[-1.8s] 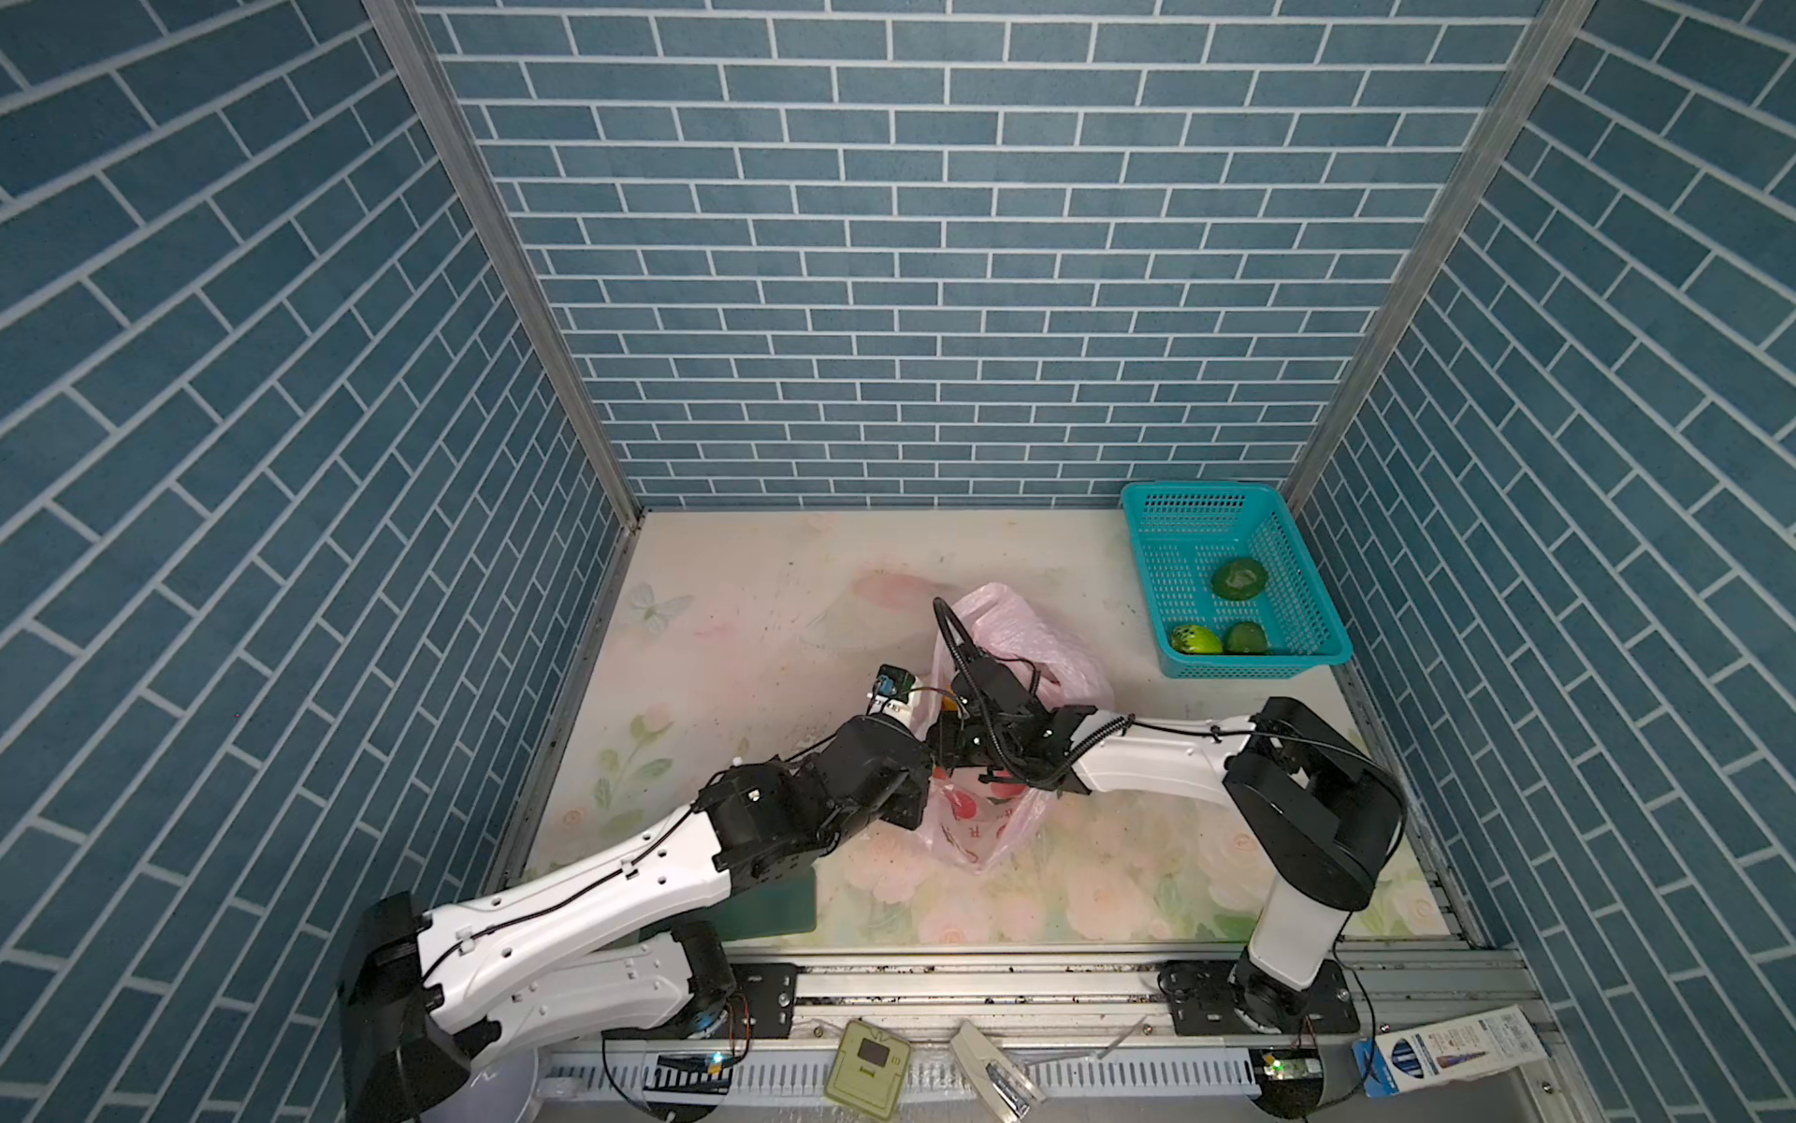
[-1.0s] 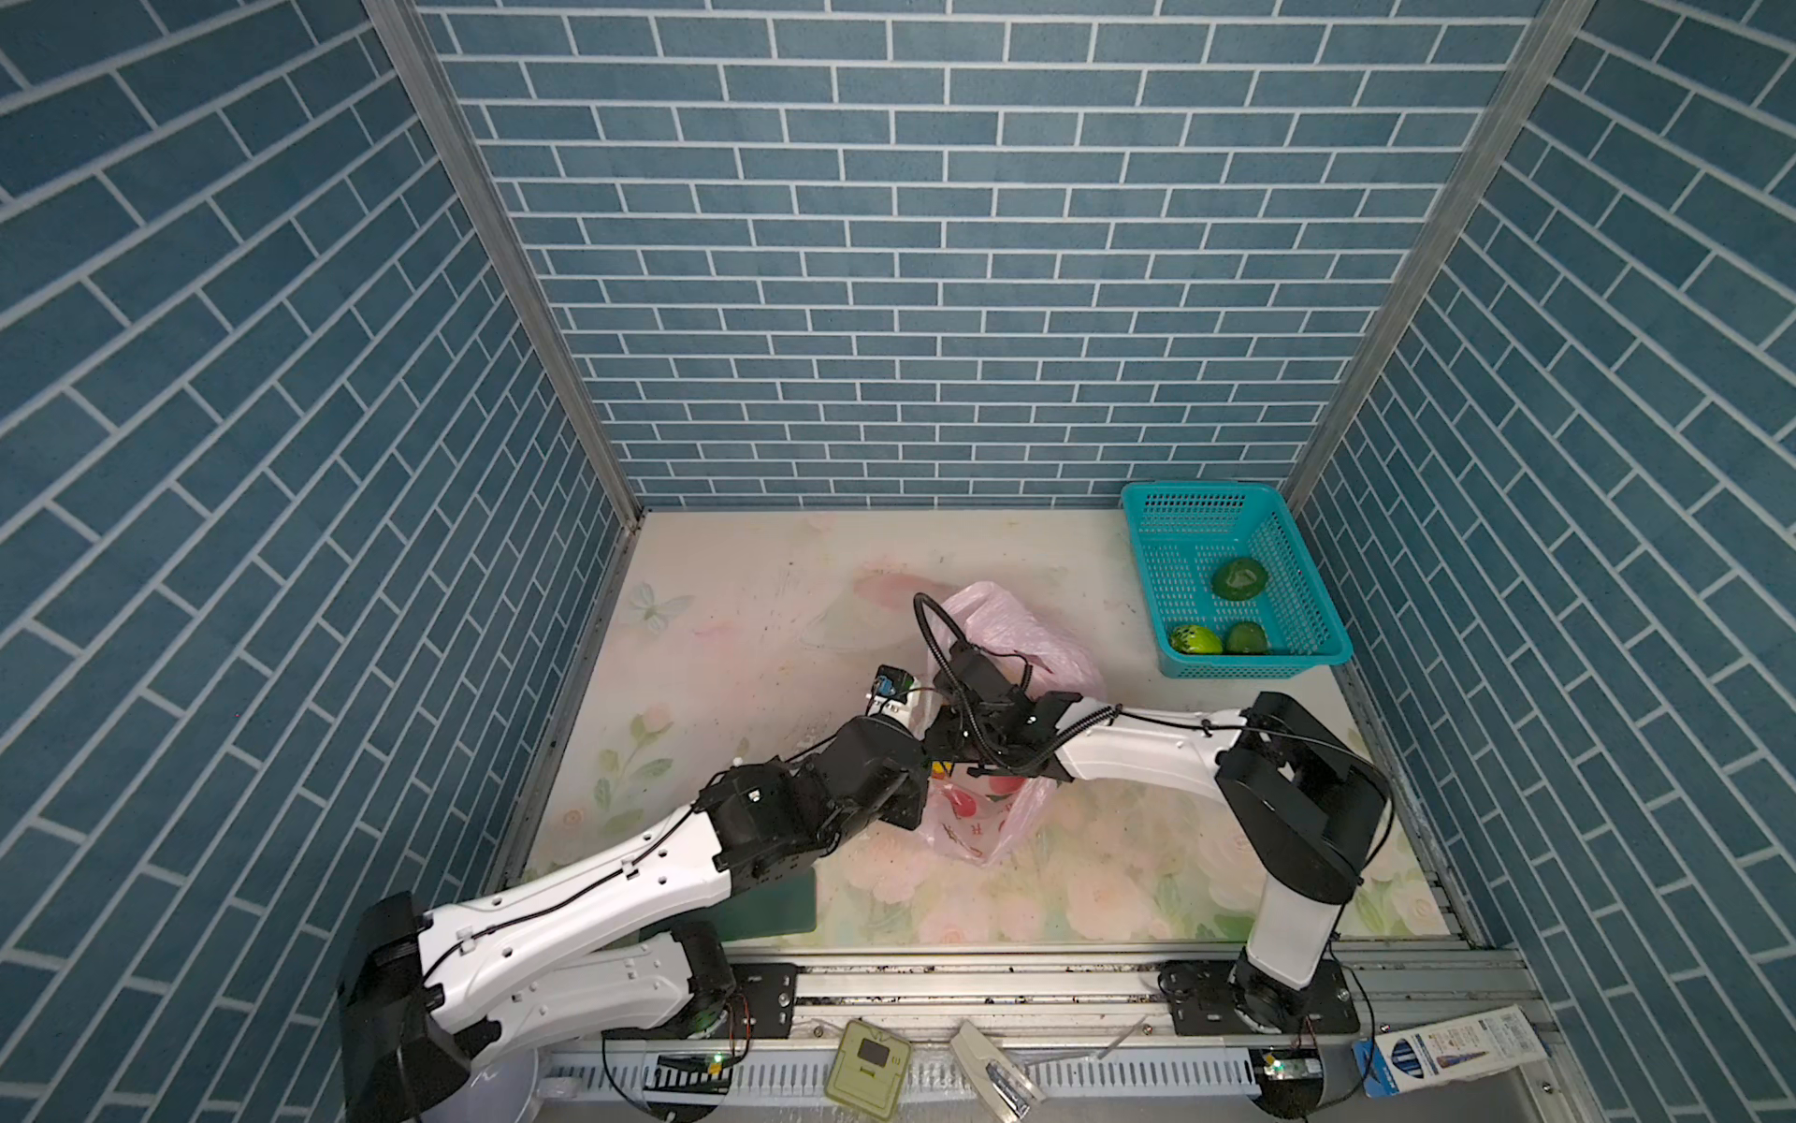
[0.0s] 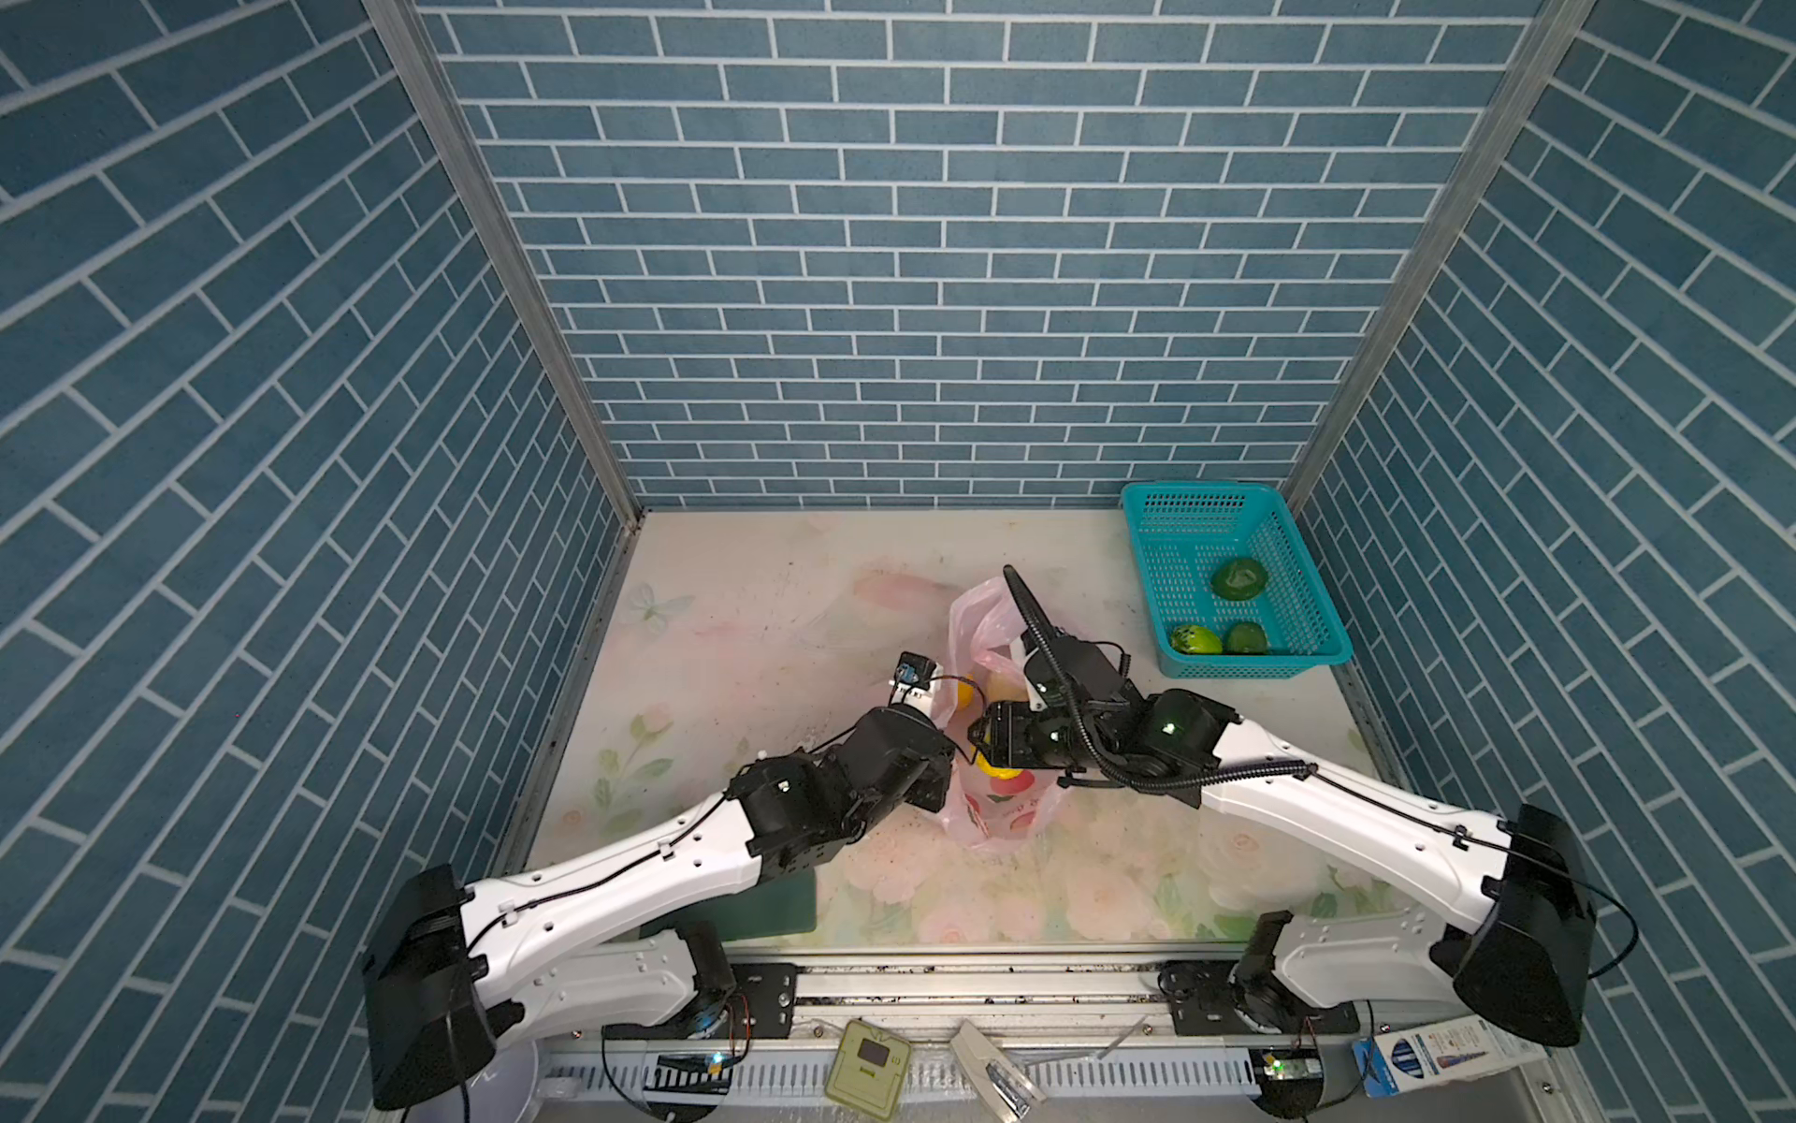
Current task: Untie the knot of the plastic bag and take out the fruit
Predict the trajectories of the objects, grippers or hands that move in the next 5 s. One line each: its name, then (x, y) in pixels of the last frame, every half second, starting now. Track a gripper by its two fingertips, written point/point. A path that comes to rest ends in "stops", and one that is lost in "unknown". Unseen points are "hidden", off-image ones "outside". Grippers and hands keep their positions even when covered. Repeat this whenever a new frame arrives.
yellow lemon: (996, 758) (1050, 664) (1141, 596) (1189, 591) stops
right gripper: (976, 727)/(985, 766) (1035, 637)/(1047, 678) (1129, 572)/(1144, 611) (1177, 568)/(1199, 603) (1175, 569)/(1211, 606) (1164, 556)/(1194, 590) (1101, 585)/(1125, 615) (997, 685)/(1018, 720) (960, 754)/(982, 791) (956, 771)/(978, 808) (953, 694)/(961, 728)

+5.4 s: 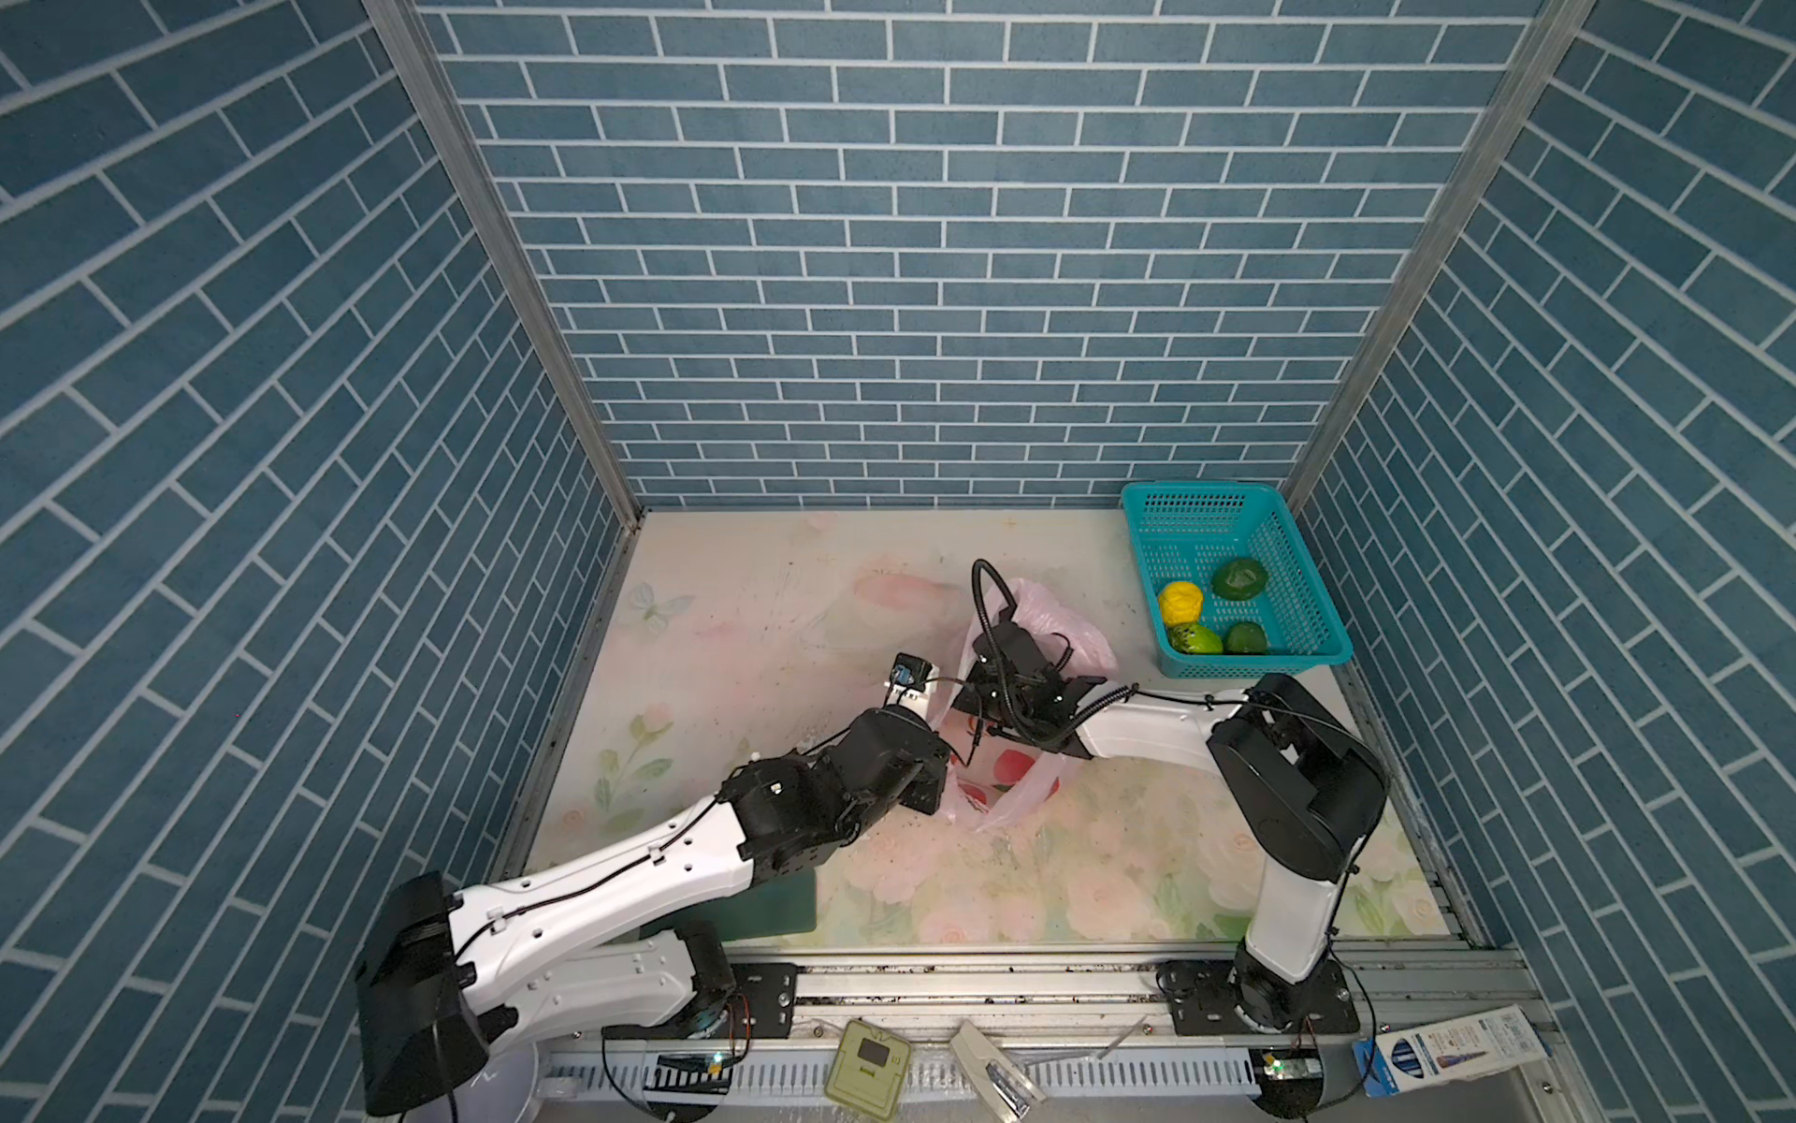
yellow-orange fruit: hidden hidden hidden (974, 719) (977, 725) (1038, 650) (1167, 593) (1217, 606) (1219, 617) (1218, 610) hidden
right gripper: (960, 685)/(965, 719) (960, 685)/(968, 719) (962, 689)/(971, 720) (960, 708)/(966, 739) (963, 714)/(974, 747) (1019, 639)/(1033, 673) (1147, 581)/(1161, 610) (1204, 588)/(1223, 618) (1210, 583)/(1239, 621) (1209, 564)/(1236, 596) (1118, 603)/(1141, 636)

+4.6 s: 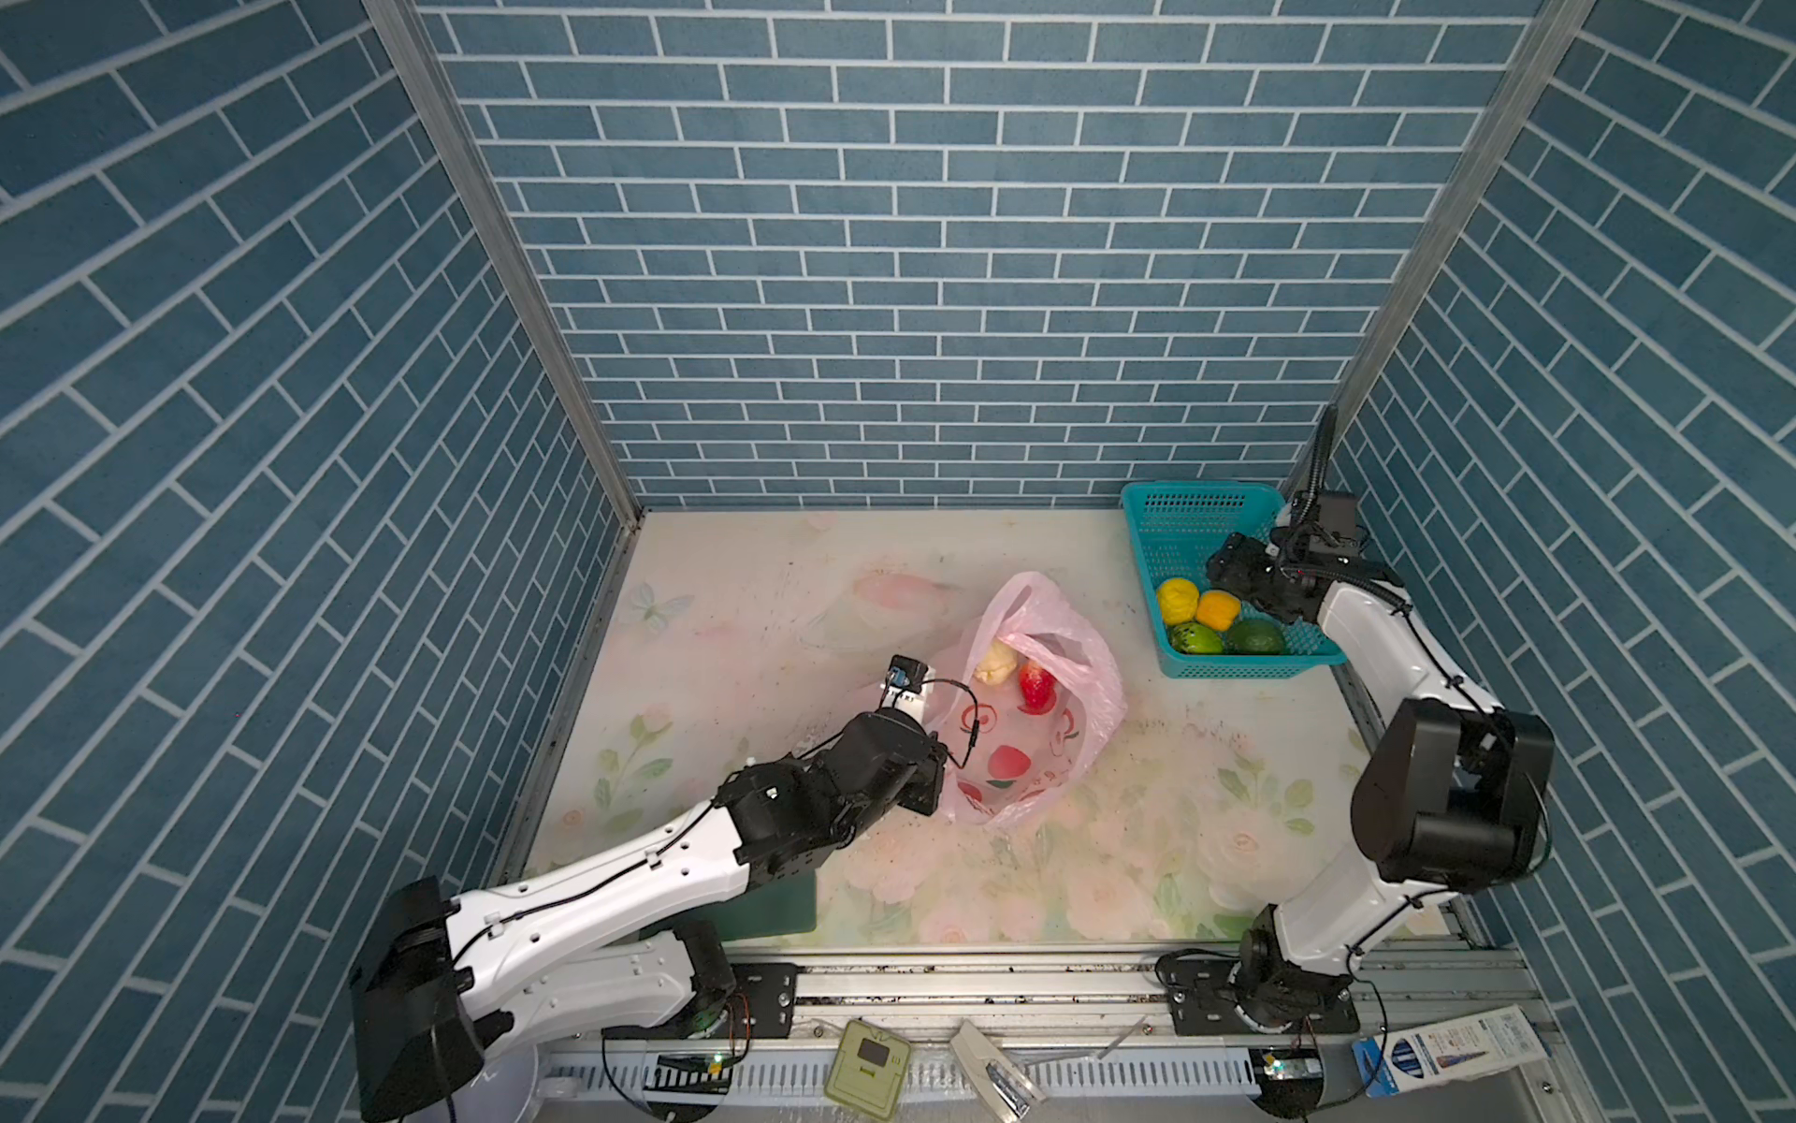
orange tangerine: hidden hidden hidden hidden hidden hidden hidden hidden hidden (962, 719) (993, 698)
right gripper: (1209, 561)/(1235, 592) (1104, 609)/(1127, 642) (1044, 690)/(1065, 721) (986, 773)/(1007, 802) (949, 785)/(967, 815) (927, 736)/(943, 768) (921, 711)/(934, 745) (927, 708)/(938, 741) (933, 705)/(942, 737) (943, 709)/(953, 740) (975, 690)/(990, 721)

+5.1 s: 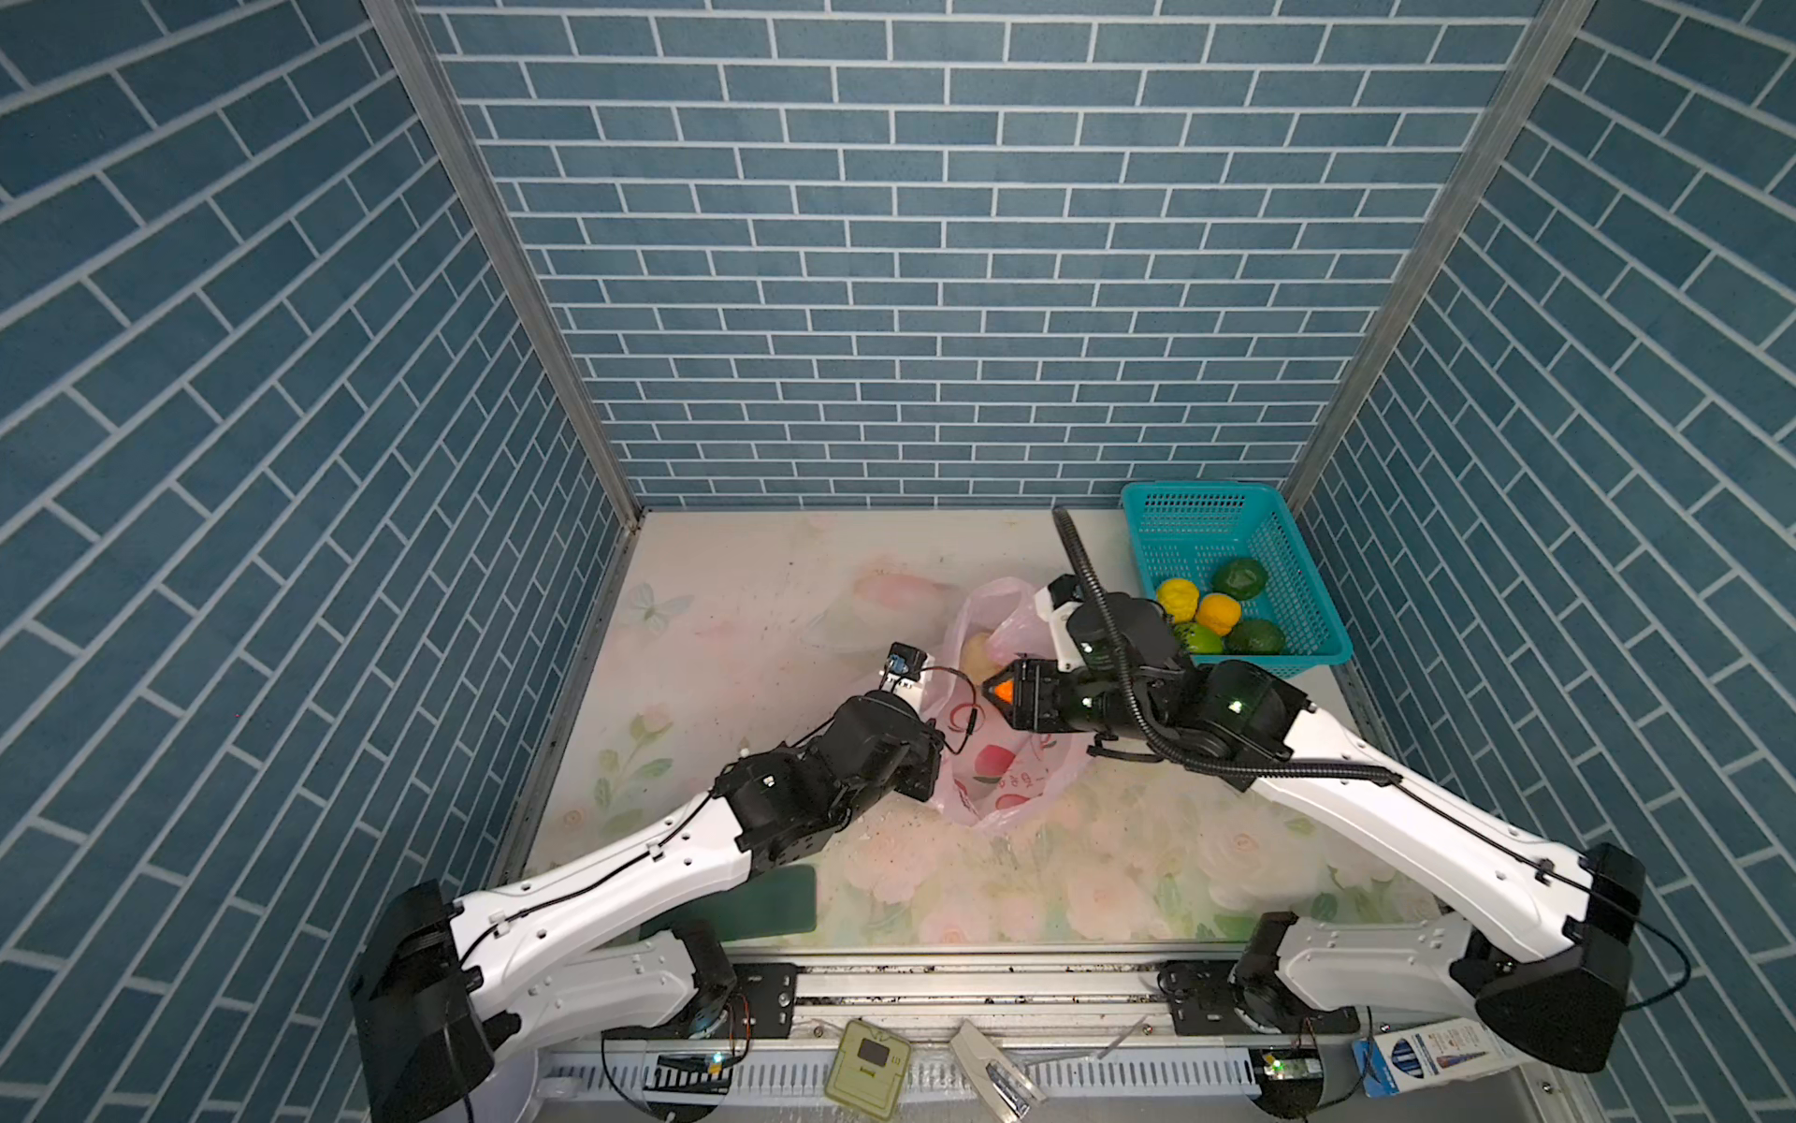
orange tangerine: (1005, 691) (1124, 624) (1220, 583) (1262, 585) (1260, 612) (1260, 612) hidden hidden (1260, 612) stops
left gripper: (934, 758)/(940, 764) (934, 758)/(940, 764) (934, 758)/(940, 764) (934, 758)/(940, 764) (936, 757)/(941, 763) (941, 755)/(947, 761) (946, 757)/(952, 762) (947, 767)/(953, 773) (948, 778)/(954, 783) (954, 783)/(959, 788) (967, 798)/(973, 804)
right gripper: (985, 682)/(1002, 713) (1102, 616)/(1119, 646) (1202, 573)/(1217, 599) (1251, 560)/(1273, 593) (1240, 555)/(1270, 594) (1183, 566)/(1207, 600) (1068, 631)/(1087, 665) (1017, 689)/(1033, 724) (965, 747)/(979, 783) (967, 722)/(975, 759) (992, 680)/(999, 716)

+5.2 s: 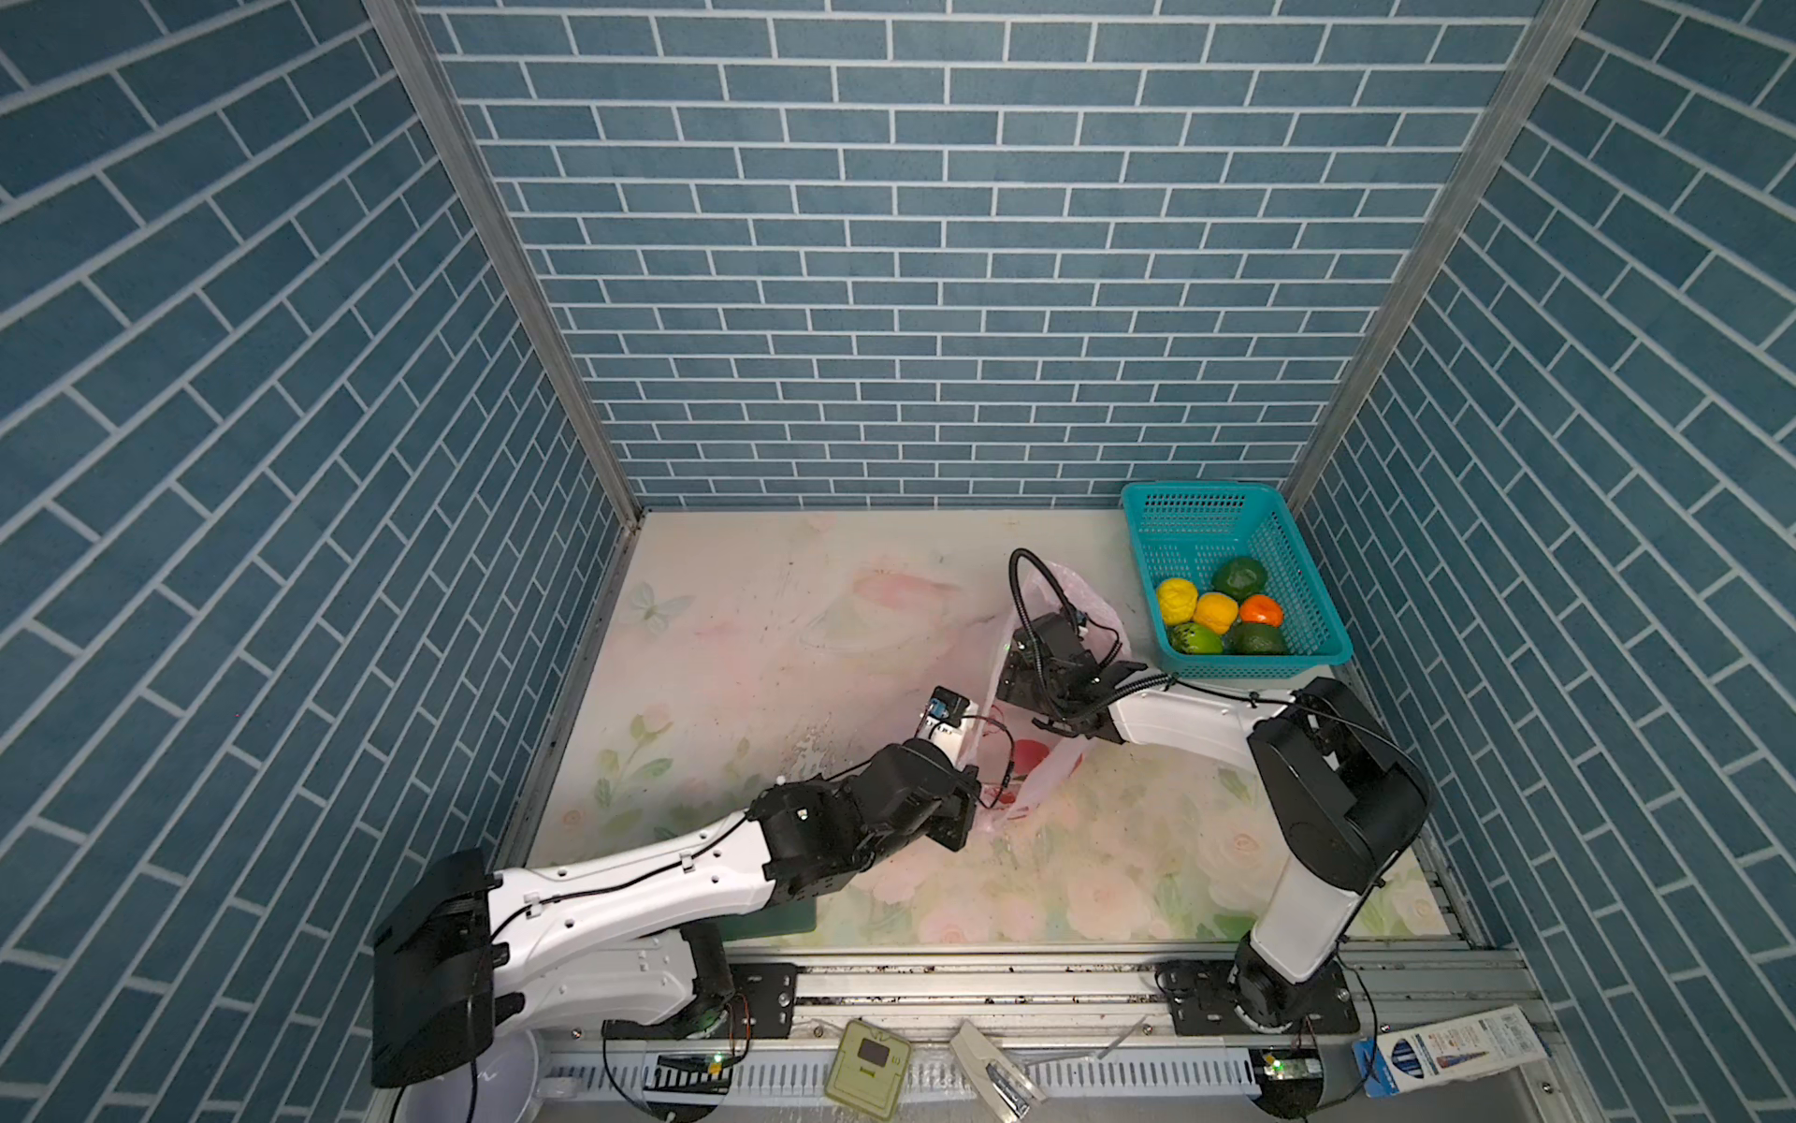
red apple: hidden hidden hidden hidden hidden hidden hidden hidden hidden (1047, 724) (1087, 699)
right gripper: (1007, 665)/(1016, 702) (1005, 654)/(1016, 691) (1012, 653)/(1025, 689) (1020, 652)/(1034, 688) (1029, 653)/(1041, 688) (1036, 654)/(1047, 688) (1036, 656)/(1047, 688) (1031, 668)/(1042, 699) (1023, 686)/(1035, 719) (1031, 698)/(1045, 733) (1076, 679)/(1093, 713)

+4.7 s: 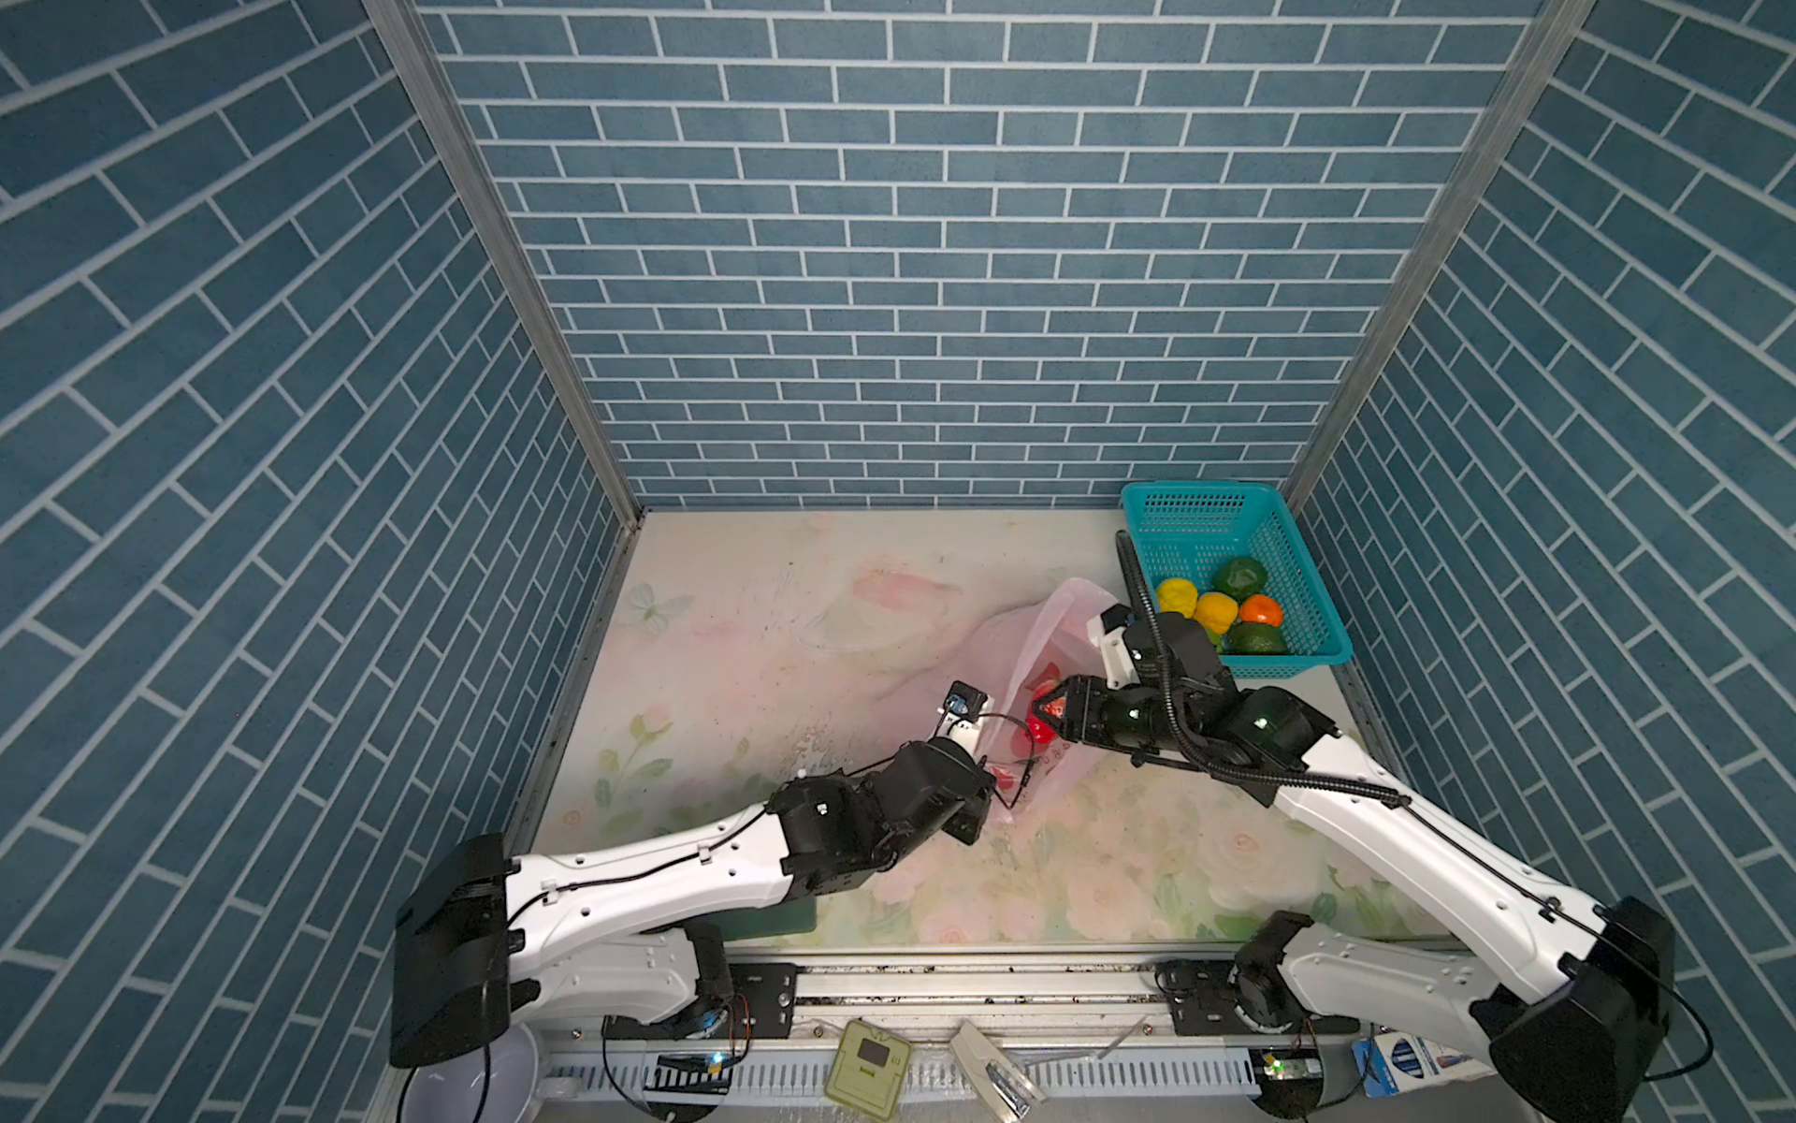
pink plastic bag: (1064, 693) (1061, 693) (1060, 698) (1051, 708) (1043, 721) (1039, 739) (1041, 753) (1040, 754) (1037, 751) (1034, 752) (1021, 764)
red apple: (1047, 724) (1115, 682) (1176, 638) (1218, 591) (1209, 561) (1177, 572) stops
left gripper: (985, 803)/(991, 809) (982, 800)/(987, 806) (975, 803)/(981, 809) (965, 810)/(970, 816) (951, 825)/(956, 831) (948, 843)/(953, 848) (945, 857)/(951, 862) (940, 855)/(946, 861) (937, 846)/(943, 852) (939, 839)/(944, 844) (946, 834)/(951, 839)
right gripper: (1036, 702)/(1052, 738) (1105, 663)/(1121, 696) (1168, 619)/(1185, 652) (1212, 573)/(1229, 605) (1208, 541)/(1227, 570) (1191, 542)/(1219, 575) (1164, 566)/(1189, 597) (1095, 662)/(1123, 700) (1033, 739)/(1061, 780) (1005, 770)/(1030, 812) (1007, 809)/(1030, 848)

